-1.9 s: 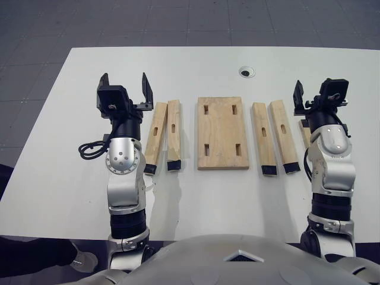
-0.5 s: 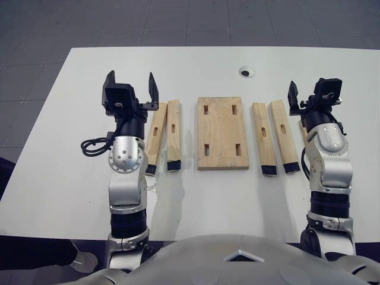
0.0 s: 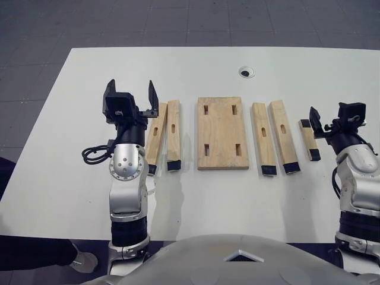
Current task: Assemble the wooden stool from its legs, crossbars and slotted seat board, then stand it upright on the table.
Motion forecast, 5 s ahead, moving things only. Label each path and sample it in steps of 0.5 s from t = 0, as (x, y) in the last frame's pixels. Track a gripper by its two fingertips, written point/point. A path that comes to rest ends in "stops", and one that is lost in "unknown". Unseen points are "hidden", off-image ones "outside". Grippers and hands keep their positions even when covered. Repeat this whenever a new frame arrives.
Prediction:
short wooden crossbar with two black ends: (310, 140) (311, 140) (315, 121) (319, 102) (257, 51) (227, 37) (217, 42) (213, 48) (214, 54) stops
left gripper: (113, 79)/(150, 80) (111, 84)/(148, 84) (106, 79)/(143, 78) (102, 75)/(139, 73) (156, 36)/(181, 40) (196, 35)/(217, 33) (212, 40)/(228, 35) (216, 41)/(228, 36) (213, 40)/(223, 35) (210, 39)/(218, 35) (209, 40)/(215, 36)
right gripper: (312, 106)/(341, 103) (302, 148)/(327, 144) (308, 130)/(328, 128) (314, 113)/(329, 111) (258, 71)/(272, 66) (231, 63)/(245, 54) (222, 69)/(236, 58) (220, 74)/(233, 63) (220, 79)/(233, 67) stops

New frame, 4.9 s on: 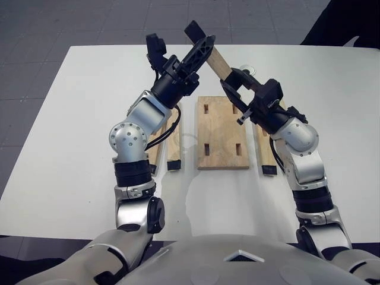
short wooden crossbar with two black ends: (213, 55) (213, 56) (165, 79) (138, 99) (140, 110) (143, 113) (144, 114) (145, 117) (147, 119) (142, 123) (135, 125)
slotted wooden leg with black tip: (155, 138) (155, 138) (155, 138) (155, 138) (155, 138) (155, 138) (155, 138) (155, 139) (155, 141) (151, 143) (145, 143)
left gripper: (209, 39)/(215, 36) (210, 41)/(216, 38) (159, 59)/(162, 54) (129, 80)/(133, 76) (132, 98)/(141, 99) (135, 103)/(144, 104) (137, 105)/(146, 105) (137, 108)/(146, 108) (140, 110)/(148, 111) (135, 114)/(143, 114) (128, 116)/(137, 116)
right gripper: (220, 80)/(232, 68) (222, 84)/(239, 66) (238, 98)/(254, 84) (247, 107)/(263, 95) (246, 109)/(262, 97) (246, 110)/(262, 98) (246, 110)/(262, 98) (248, 110)/(264, 98) (252, 107)/(268, 95) (255, 103)/(272, 92) (256, 103)/(274, 91)

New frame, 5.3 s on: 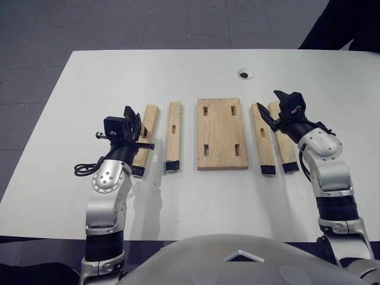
short wooden crossbar with two black ends: (137, 122) (135, 119) (135, 117) (134, 116) (133, 116) (129, 116) (129, 116) (129, 116) (129, 116) (129, 118) (136, 117)
left gripper: (130, 113)/(138, 113) (128, 110)/(137, 110) (129, 108)/(138, 108) (130, 112)/(140, 113) (130, 120)/(144, 123) (116, 113)/(130, 116) (104, 66)/(112, 64) (105, 52)/(113, 50) (101, 39)/(110, 37) (110, 65)/(117, 63) (77, 36)/(87, 34)

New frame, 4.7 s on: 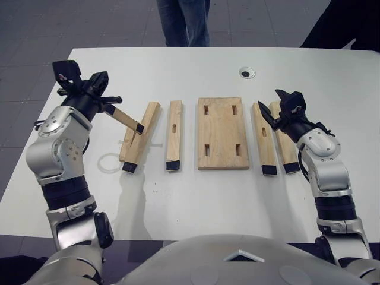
short wooden crossbar with two black ends: (123, 118) (144, 117) (135, 118) (141, 118) (138, 117) (133, 115) (136, 37) (172, 5) (209, 4) (220, 5) (223, 5)
slotted wooden leg with black tip: (142, 137) (148, 137) (148, 138) (149, 137) (148, 137) (143, 136) (152, 62) (199, 41) (236, 49) (247, 52) (251, 48)
left gripper: (100, 74)/(107, 72) (62, 11)/(73, 8) (103, 119)/(118, 121) (127, 160)/(148, 162) (128, 162)/(148, 163) (129, 158)/(145, 158) (132, 94)/(149, 96) (167, 79)/(182, 82) (197, 88)/(211, 92) (206, 91)/(219, 95) (209, 90)/(222, 94)
right gripper: (258, 101)/(275, 90) (257, 102)/(274, 91) (262, 106)/(279, 96) (261, 105)/(277, 94) (261, 105)/(277, 93) (261, 104)/(278, 93) (264, 85)/(278, 80) (265, 60)/(267, 62) (260, 57)/(247, 62) (252, 53)/(233, 59) (240, 51)/(226, 57)

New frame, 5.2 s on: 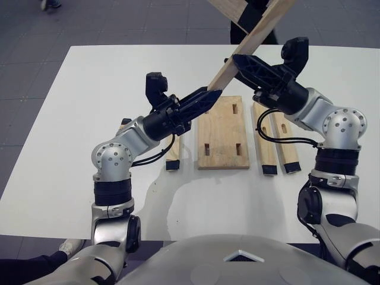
short wooden crossbar with two black ends: (224, 2) (216, 5) (218, 9) (224, 23) (233, 34) (227, 43) (230, 42) (227, 50) (217, 64) (214, 70) (212, 74)
slotted wooden leg with black tip: (251, 43) (246, 48) (253, 52) (261, 53) (267, 52) (263, 50) (266, 50) (265, 54) (257, 60) (250, 65) (245, 70)
wooden seat board with four slots: (222, 133) (222, 133) (222, 133) (222, 133) (222, 133) (222, 133) (222, 134) (218, 137) (211, 139) (209, 138) (208, 137)
left gripper: (208, 87)/(223, 90) (208, 90)/(221, 93) (211, 95)/(224, 99) (208, 95)/(217, 104) (199, 107)/(208, 121) (204, 123)/(215, 144) (204, 130)/(211, 153) (201, 134)/(204, 158) (192, 133)/(193, 158) (190, 132)/(190, 157) (188, 130)/(188, 156)
right gripper: (233, 55)/(224, 60) (233, 46)/(227, 52) (236, 55)/(232, 59) (239, 62)/(236, 67) (245, 67)/(246, 66) (240, 74)/(244, 65) (242, 74)/(247, 65) (240, 81)/(246, 70) (234, 91)/(240, 78) (231, 95)/(237, 81) (228, 97)/(234, 84)

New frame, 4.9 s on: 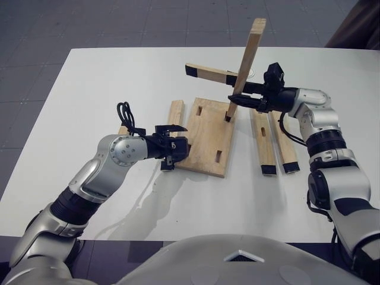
short wooden crossbar with two black ends: (212, 75) (213, 73) (222, 70) (223, 65) (222, 71) (222, 78) (218, 84) (212, 88) (212, 85) (214, 81) (216, 81)
slotted wooden leg with black tip: (245, 69) (245, 71) (255, 76) (259, 72) (260, 73) (260, 80) (254, 83) (247, 84) (245, 80) (247, 76) (249, 77)
right gripper: (228, 97)/(234, 84) (227, 97)/(234, 84) (232, 98)/(238, 86) (232, 96)/(238, 83) (234, 99)/(240, 85) (235, 105)/(241, 90) (232, 108)/(238, 94) (229, 110)/(234, 96) (229, 107)/(234, 93) (230, 104)/(236, 91) (231, 104)/(237, 91)

